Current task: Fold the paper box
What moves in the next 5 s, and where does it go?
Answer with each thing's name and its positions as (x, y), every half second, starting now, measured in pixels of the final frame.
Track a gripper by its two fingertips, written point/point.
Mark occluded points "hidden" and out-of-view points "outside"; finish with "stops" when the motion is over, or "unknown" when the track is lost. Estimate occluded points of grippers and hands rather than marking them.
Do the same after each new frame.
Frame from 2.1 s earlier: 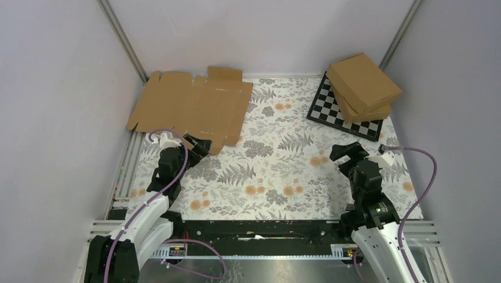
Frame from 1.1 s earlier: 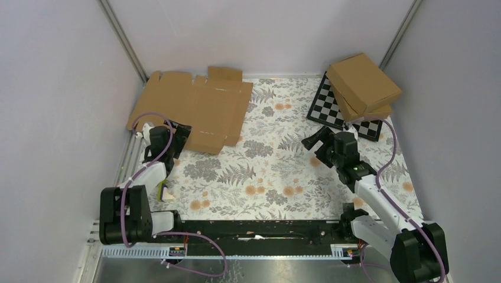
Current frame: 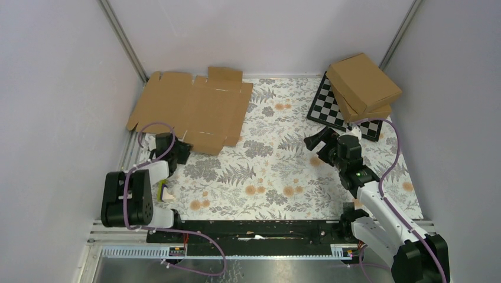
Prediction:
brown cardboard box blank: (193, 109) (214, 111) (241, 117) (241, 121) (249, 130) (259, 134) (261, 134) (262, 132) (261, 129) (267, 136) (273, 142)
robot's left gripper: (189, 152)/(191, 145) (206, 142)/(206, 142) (224, 143)/(224, 143) (229, 155)/(233, 146) (195, 141)/(209, 128) (189, 142)/(205, 131) (195, 143)/(206, 133) (209, 131)/(209, 131) (206, 124)/(206, 124) (220, 136)/(220, 136) (222, 140)/(222, 140)
robot's right gripper: (305, 139)/(320, 149) (292, 142)/(306, 151) (282, 143)/(293, 155) (283, 142)/(283, 142) (291, 137)/(291, 137) (308, 141)/(308, 141) (309, 142)/(309, 142) (308, 141)/(308, 141) (303, 135)/(308, 135) (298, 139)/(313, 140) (314, 134)/(331, 140)

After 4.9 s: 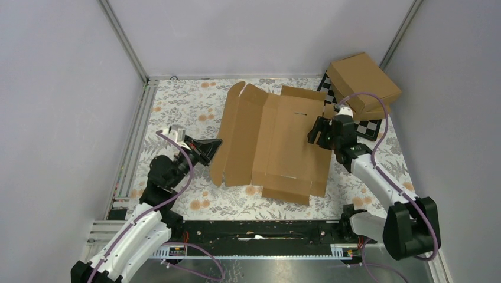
brown cardboard box blank: (273, 141) (274, 143) (272, 146) (270, 148) (268, 151) (262, 152) (260, 152) (262, 153) (261, 143) (261, 131) (263, 130)
robot's left gripper: (221, 139)/(221, 139) (220, 140)/(220, 140) (220, 141)/(220, 141) (220, 141)/(220, 141) (208, 145)/(221, 141) (204, 128)/(216, 122) (204, 127)/(214, 122) (209, 122)/(213, 120) (219, 112)/(219, 112) (213, 97)/(213, 97) (217, 118)/(217, 118)
robot's right gripper: (309, 134)/(325, 138) (321, 126)/(342, 133) (324, 126)/(341, 136) (325, 128)/(325, 128) (322, 130)/(322, 130) (319, 131)/(319, 131) (318, 132)/(318, 132) (318, 132)/(318, 132) (316, 122)/(316, 122) (305, 91)/(305, 91) (310, 113)/(310, 113)

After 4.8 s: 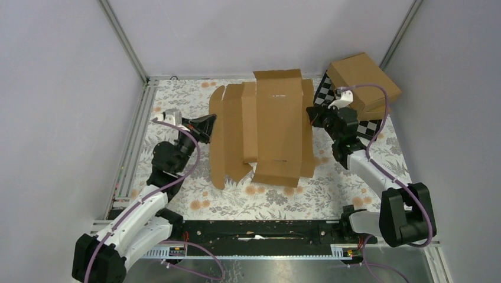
brown cardboard box blank: (262, 128) (265, 132) (267, 135) (268, 138) (268, 138) (269, 138) (267, 137) (262, 132) (257, 126) (251, 120) (248, 119)
robot's left gripper: (215, 114)/(215, 114) (219, 123)/(219, 123) (219, 126)/(219, 126) (219, 128)/(219, 128) (219, 129)/(219, 129) (219, 131)/(219, 131) (219, 132)/(219, 132) (219, 127)/(219, 127) (214, 125)/(214, 125) (195, 136)/(215, 133) (186, 112)/(199, 108)
robot's right gripper: (308, 108)/(308, 108) (312, 118)/(314, 118) (301, 117)/(320, 118) (308, 124)/(328, 127) (313, 127)/(333, 132) (312, 120)/(330, 126) (313, 120)/(315, 120) (307, 103)/(307, 103) (305, 112)/(305, 112) (299, 112)/(299, 112) (299, 114)/(299, 114)

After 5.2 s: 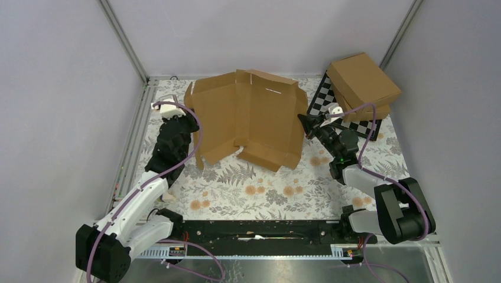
brown cardboard box blank: (247, 119) (253, 121) (262, 124) (272, 127) (274, 126) (271, 122) (269, 120) (270, 120) (268, 117) (266, 114) (265, 113)
robot's left gripper: (191, 109)/(191, 109) (201, 119)/(201, 119) (222, 132)/(222, 132) (224, 136)/(224, 136) (226, 137)/(226, 137) (228, 136)/(228, 136) (227, 135)/(227, 135) (224, 135)/(224, 135) (215, 134)/(215, 134) stops
robot's right gripper: (299, 114)/(299, 114) (303, 115)/(305, 114) (306, 133)/(312, 133) (306, 145)/(314, 146) (310, 139)/(310, 139) (303, 140)/(304, 141) (298, 136)/(308, 141) (305, 147)/(322, 154) (308, 148)/(325, 157) (314, 129)/(326, 143) (312, 118)/(318, 129)

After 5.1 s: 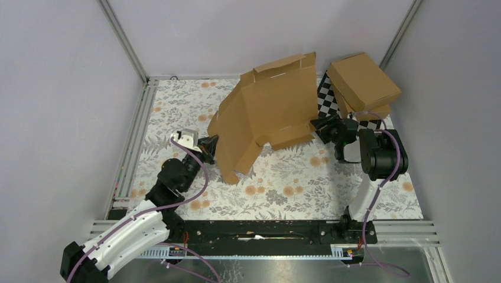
robot's left gripper: (218, 136)/(218, 136) (222, 137)/(222, 137) (224, 137)/(224, 137) (225, 138)/(225, 138) stops
robot's right gripper: (311, 120)/(316, 129) (311, 122)/(314, 127) (308, 115)/(313, 120) (309, 116)/(312, 120) (311, 119)/(311, 119) (302, 128)/(302, 128) (289, 140)/(291, 142) (294, 129)/(309, 135) (314, 110)/(330, 116) (300, 98)/(314, 98) (300, 104)/(304, 104)

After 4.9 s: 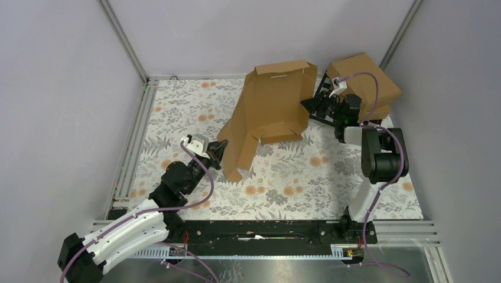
brown cardboard box blank: (268, 113) (269, 116) (268, 120) (274, 122) (273, 122) (272, 121) (275, 120) (277, 117) (279, 113) (282, 108) (280, 102)
robot's left gripper: (227, 140)/(227, 140) (234, 141)/(234, 141) (238, 144)/(238, 144) (243, 146)/(243, 146) (245, 147)/(245, 147) (245, 147)/(245, 147) (244, 148)/(244, 148) (244, 146)/(244, 146) (247, 141)/(247, 141) (249, 138)/(249, 138) (253, 135)/(253, 135)
robot's right gripper: (301, 101)/(306, 100) (297, 116)/(300, 116) (294, 123)/(301, 122) (295, 130)/(308, 131) (287, 138)/(301, 138) (278, 144)/(295, 142) (279, 150)/(296, 144) (280, 148)/(297, 140) (304, 123)/(321, 124) (304, 104)/(315, 104) (308, 104)/(309, 104)

